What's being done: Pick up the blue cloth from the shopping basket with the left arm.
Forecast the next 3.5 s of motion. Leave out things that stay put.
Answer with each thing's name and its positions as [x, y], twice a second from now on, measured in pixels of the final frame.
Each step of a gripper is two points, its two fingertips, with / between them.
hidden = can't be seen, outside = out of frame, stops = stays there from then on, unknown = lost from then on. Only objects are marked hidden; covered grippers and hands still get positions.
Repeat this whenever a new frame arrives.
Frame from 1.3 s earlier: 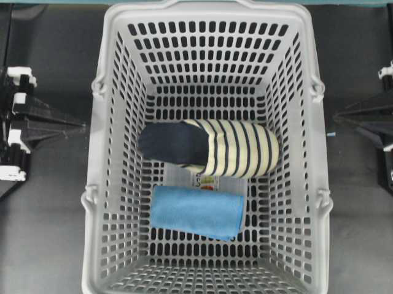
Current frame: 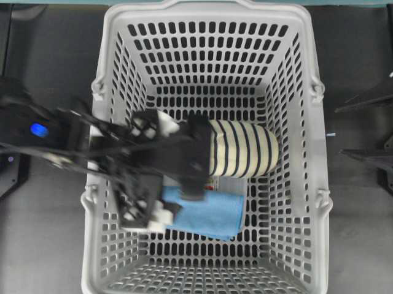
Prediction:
blue cloth: [196, 212] [196, 212] [196, 212] [200, 211] [207, 208] stops
robot's left gripper: [199, 160]/[193, 212] [220, 192]/[216, 239] [210, 198]/[206, 232] [225, 212]/[223, 219] [240, 201]/[238, 210] [239, 200]/[237, 210] [239, 199]/[238, 209] [230, 191]/[229, 200]

